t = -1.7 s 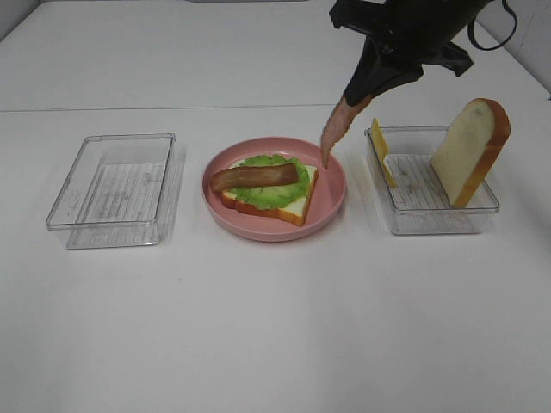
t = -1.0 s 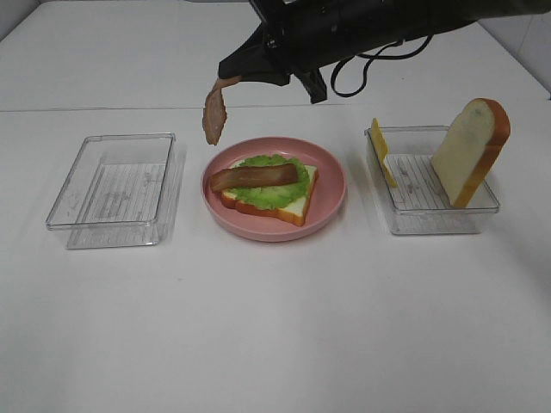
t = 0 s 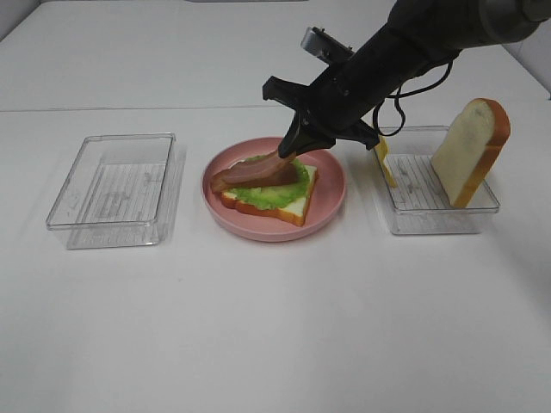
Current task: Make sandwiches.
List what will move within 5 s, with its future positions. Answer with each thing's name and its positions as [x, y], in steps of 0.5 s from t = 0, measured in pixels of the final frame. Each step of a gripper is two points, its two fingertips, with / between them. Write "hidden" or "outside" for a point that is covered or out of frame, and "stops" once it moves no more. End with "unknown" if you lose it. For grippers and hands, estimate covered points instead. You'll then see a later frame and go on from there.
bacon strip: [257, 169] [268, 177] [274, 181] stops
yellow cheese slice: [382, 152] [382, 152] [382, 152] [382, 152] [382, 152] [382, 152] [382, 152] [381, 126] [349, 97] [275, 112] [245, 149]
black robot gripper: [279, 154]/[283, 157] [268, 152]/[311, 167] [294, 132]/[347, 139] [344, 87]/[399, 81] [350, 106]/[397, 102] [355, 136]/[395, 133] [367, 143]/[382, 142] [376, 119]/[380, 119] [349, 85]/[353, 87] [274, 98]/[279, 101] [241, 137]/[246, 140]

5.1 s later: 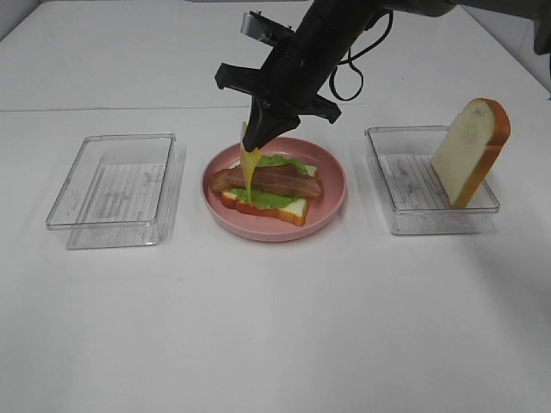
yellow cheese slice: [250, 159] [272, 166] [281, 174] [281, 176] stops
white bread slice: [471, 152] [471, 152] [471, 152] [471, 152] [471, 152] [471, 152] [470, 151] [467, 143] [463, 134] [400, 100] [280, 91]
black robot gripper: [245, 148]/[250, 151] [284, 152]/[290, 153] [277, 153]/[307, 152] [348, 113]/[391, 112] [419, 73]/[475, 72] [469, 63]/[532, 64] [473, 106]/[531, 112] [473, 107]/[513, 108] [472, 108]/[494, 104] [415, 76]/[434, 79] [298, 68]/[315, 75]

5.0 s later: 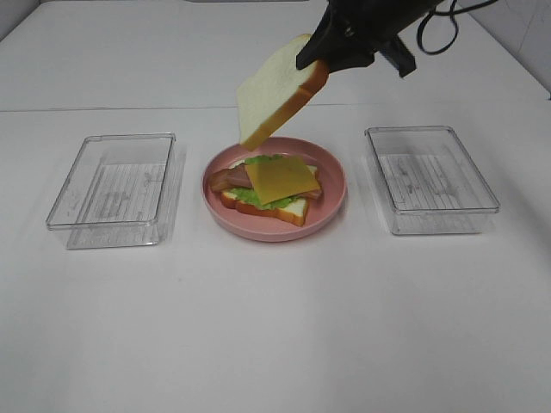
white bread slice: [280, 91] [258, 134] [253, 151] [259, 158] [262, 164] [265, 169] stops
black robot gripper: [298, 68]/[315, 75] [279, 114]/[296, 125] [274, 134]/[291, 146] [274, 138]/[299, 158] [285, 138]/[326, 165] [325, 143]/[381, 156] [414, 114]/[485, 107] outside outside outside outside

